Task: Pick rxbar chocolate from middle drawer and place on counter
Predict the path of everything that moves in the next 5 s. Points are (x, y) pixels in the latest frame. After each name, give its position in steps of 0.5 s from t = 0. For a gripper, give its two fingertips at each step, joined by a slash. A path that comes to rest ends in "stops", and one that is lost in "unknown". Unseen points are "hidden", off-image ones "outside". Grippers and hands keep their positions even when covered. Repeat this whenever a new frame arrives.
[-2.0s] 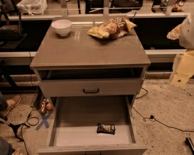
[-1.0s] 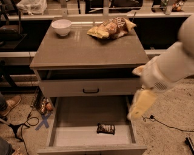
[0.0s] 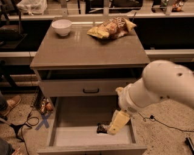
black rxbar chocolate bar: (106, 129) (106, 129) (106, 129) (106, 129) (106, 129) (106, 129) (106, 129) (106, 129) (106, 129) (107, 129) (110, 125)
robot gripper with yellow fingers: (116, 90)/(109, 134) (113, 99)/(107, 137) (110, 103)/(105, 136) (106, 108)/(102, 138) (106, 108)/(103, 138) (107, 110)/(104, 138) (107, 112)/(105, 140) (105, 115)/(103, 141) (104, 118)/(102, 138) (102, 121)/(101, 134) (104, 119)/(103, 129)

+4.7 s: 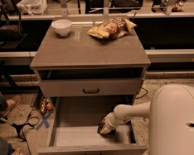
black rxbar chocolate bar: (107, 129) (111, 123) (116, 117) (117, 114) (120, 108) (126, 96) (129, 94) (129, 89) (128, 75) (121, 60) (115, 46)
robot gripper with yellow fingers: (101, 123)/(100, 133) (105, 117)/(105, 127) (109, 111)/(109, 122) (110, 109)/(111, 120) (113, 101)/(114, 113) (119, 90)/(120, 103) (121, 87)/(123, 100) (121, 82)/(124, 96) (119, 68)/(123, 82) (114, 53)/(118, 67) (107, 40)/(113, 53)

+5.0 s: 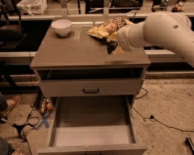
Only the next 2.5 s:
black rxbar chocolate bar: (115, 46) (107, 45) (99, 44) (95, 45) (94, 47) (94, 49)
robot gripper with yellow fingers: (107, 40)/(113, 53) (99, 41)/(106, 52) (92, 41)/(100, 51) (88, 42)/(97, 51) (82, 37)/(102, 52) (78, 33)/(109, 54)

